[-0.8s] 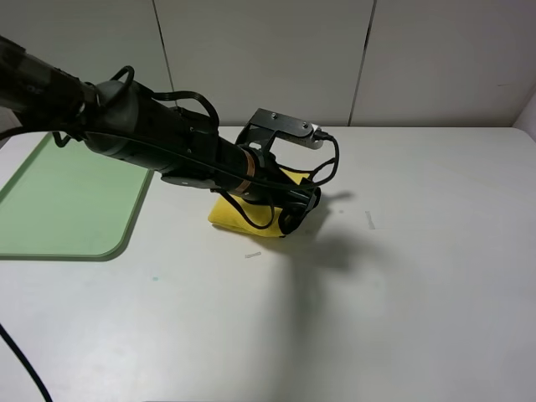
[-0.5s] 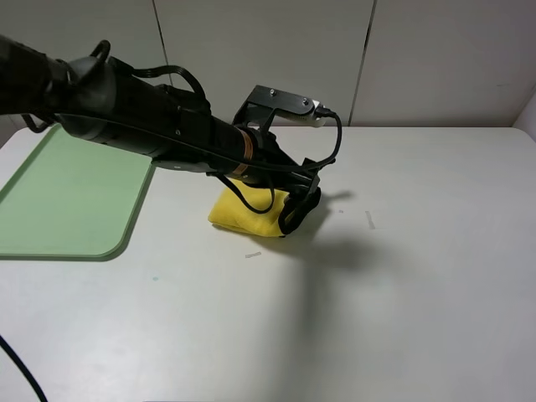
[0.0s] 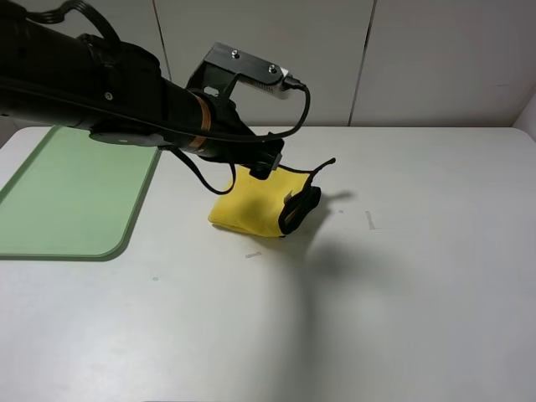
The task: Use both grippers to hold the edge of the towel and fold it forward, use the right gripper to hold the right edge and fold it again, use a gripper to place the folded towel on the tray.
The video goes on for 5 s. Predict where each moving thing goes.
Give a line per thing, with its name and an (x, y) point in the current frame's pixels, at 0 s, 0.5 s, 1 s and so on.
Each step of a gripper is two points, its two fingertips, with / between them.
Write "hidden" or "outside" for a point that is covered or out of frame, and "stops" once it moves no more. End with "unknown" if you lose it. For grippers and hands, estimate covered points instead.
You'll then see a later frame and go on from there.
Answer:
yellow towel with black trim: (265, 198) (265, 198) (265, 198) (266, 198) (269, 200) (271, 200) (269, 197) (264, 195) (243, 192) (192, 184) (151, 179)
black robot gripper: (260, 177)/(277, 162) (227, 190)/(243, 175) (227, 211)/(242, 196) (247, 209)/(260, 194) (258, 218)/(271, 202) (264, 220)/(275, 203) (272, 222)/(279, 203) (281, 228)/(280, 203) (260, 224)/(262, 200) (208, 208)/(212, 186) (168, 197)/(172, 178)

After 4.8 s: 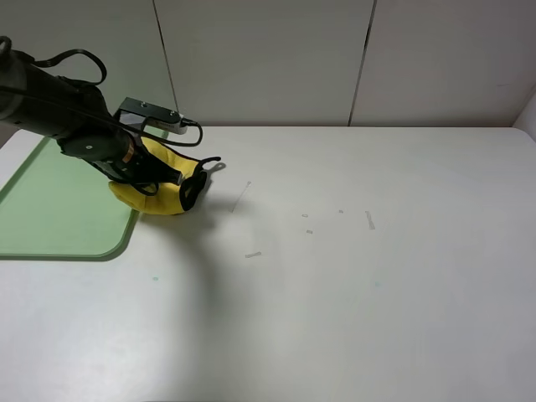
yellow towel with black trim: (161, 179) (136, 179) (111, 179) (100, 181) (99, 186) stops
black robot gripper: (178, 198)/(182, 178) (153, 196)/(158, 177) (129, 193)/(134, 176) (115, 193)/(123, 176) (110, 194)/(121, 178) (103, 183)/(116, 166) (93, 164)/(106, 146) (55, 177)/(73, 159) (8, 168)/(19, 157) outside outside

